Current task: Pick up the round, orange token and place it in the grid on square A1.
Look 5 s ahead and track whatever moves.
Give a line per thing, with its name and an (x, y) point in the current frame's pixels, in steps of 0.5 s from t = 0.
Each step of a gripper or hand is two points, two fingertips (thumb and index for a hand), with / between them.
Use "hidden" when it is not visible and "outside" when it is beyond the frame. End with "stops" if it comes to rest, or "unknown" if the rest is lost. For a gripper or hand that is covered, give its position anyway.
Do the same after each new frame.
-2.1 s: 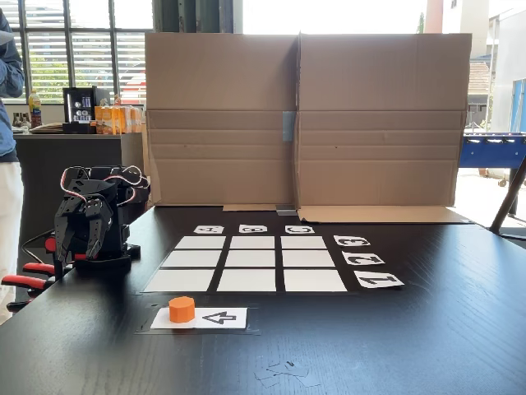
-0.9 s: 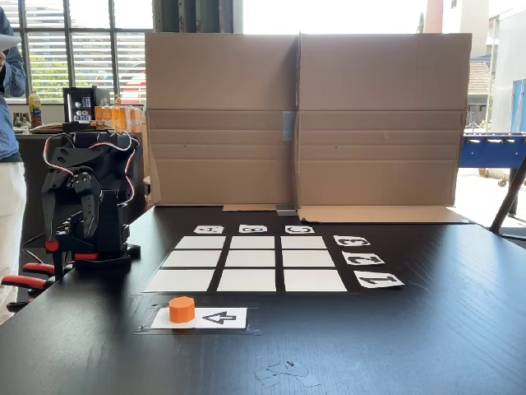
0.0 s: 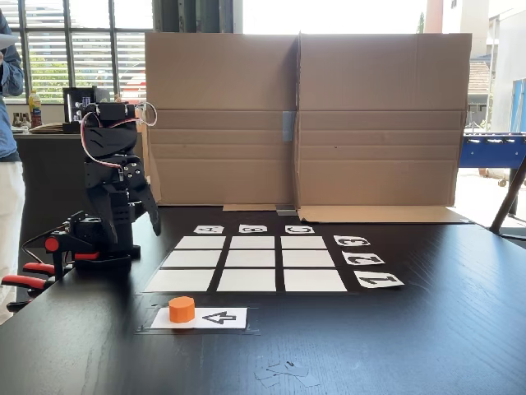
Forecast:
orange token: (182, 309) (182, 309) (182, 309) (182, 309) (182, 309) (182, 309) (182, 309) (182, 309) (182, 309) (181, 301) (179, 289)
black robot gripper: (114, 243)/(158, 235) (138, 259)/(183, 251) (141, 283)/(186, 276) (155, 293)/(198, 285) (164, 300)/(207, 291) (162, 309)/(204, 297) (157, 316)/(201, 306) (158, 317)/(201, 308) (162, 318)/(203, 309) (163, 308)/(201, 301) (164, 297)/(197, 291)

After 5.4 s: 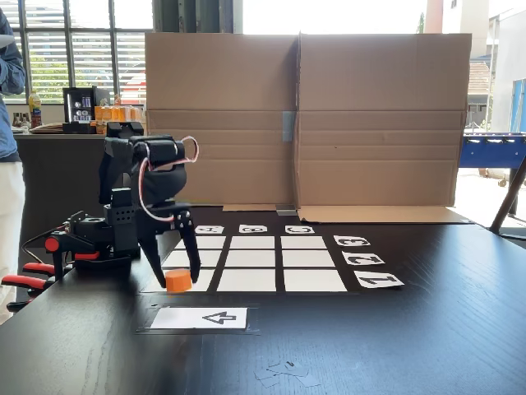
orange token: (178, 281) (159, 197) (176, 215) (187, 237) (184, 253) (180, 266) (179, 271) stops
black robot gripper: (164, 287)/(194, 282) (146, 207)/(176, 198) (165, 222)/(190, 216) (177, 244)/(198, 236) (174, 260)/(196, 253) (170, 272)/(192, 265) (169, 277)/(191, 271) (168, 281)/(192, 274) (169, 281)/(197, 273) (168, 264)/(202, 252) (145, 214)/(185, 200)
human hand on the left: outside outside outside outside outside outside outside outside (37, 73)/(44, 79) (59, 71)/(64, 78) (33, 67)/(39, 72)
human hand on the right: outside outside outside outside outside outside outside (22, 60)/(21, 73) (60, 65)/(59, 75) (82, 66)/(77, 73) (65, 64)/(54, 73)

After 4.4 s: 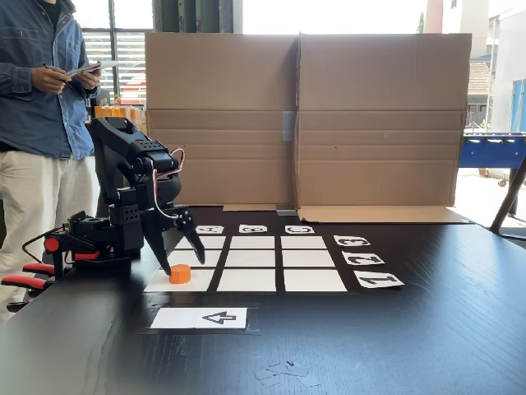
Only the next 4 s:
black robot gripper: (169, 275)/(203, 263) (161, 223)/(200, 209) (78, 177)/(127, 166) (45, 193)/(90, 186) (50, 227)/(90, 222) (59, 245)/(97, 241) (68, 263)/(104, 259) stops
human hand on the left: (65, 72)/(71, 79) (33, 67)/(39, 72) outside outside outside outside outside outside outside
human hand on the right: (86, 66)/(83, 73) (65, 64)/(54, 73) outside outside outside outside (2, 38)/(3, 52) outside outside

